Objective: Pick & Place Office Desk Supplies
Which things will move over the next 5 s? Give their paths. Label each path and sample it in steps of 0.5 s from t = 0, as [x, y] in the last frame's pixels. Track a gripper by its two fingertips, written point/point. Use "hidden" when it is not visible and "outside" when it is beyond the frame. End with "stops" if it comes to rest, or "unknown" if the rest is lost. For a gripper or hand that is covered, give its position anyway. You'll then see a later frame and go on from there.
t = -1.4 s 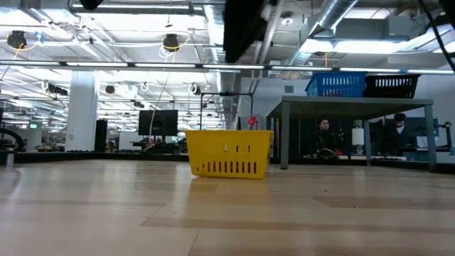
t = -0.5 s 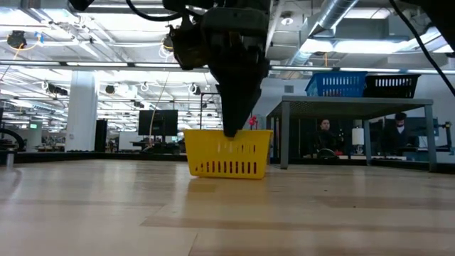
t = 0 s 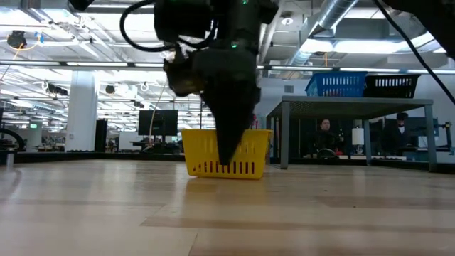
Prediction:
yellow plastic basket: [226, 154] [228, 119] [230, 85] [240, 49] [257, 39] [274, 61] [292, 68] [290, 71] [290, 73] [292, 76] [294, 79]
robot's right gripper: [224, 160]/[226, 161] [235, 169]/[235, 169] [232, 119]/[232, 119] [234, 40]/[234, 40] [254, 40]/[254, 40] [276, 61]/[276, 61] [288, 70]/[288, 70] [288, 76]/[288, 76] [288, 78]/[288, 78] [293, 78]/[293, 78] [293, 83]/[293, 83]

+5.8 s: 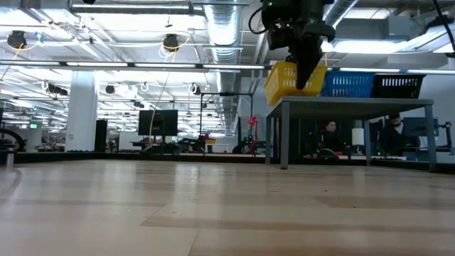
robot's left gripper: outside outside outside outside outside outside [120, 23]/[121, 6] [122, 46]/[122, 34] [121, 62]/[122, 54] [120, 83]/[121, 75] [118, 94]/[119, 86]
robot's right gripper: [300, 89]/[300, 89] [298, 92]/[298, 92] [302, 92]/[300, 94] [295, 77]/[293, 82] [293, 48]/[292, 54] outside outside outside [388, 8]/[376, 23] [391, 32]/[379, 46] [387, 46]/[375, 58]

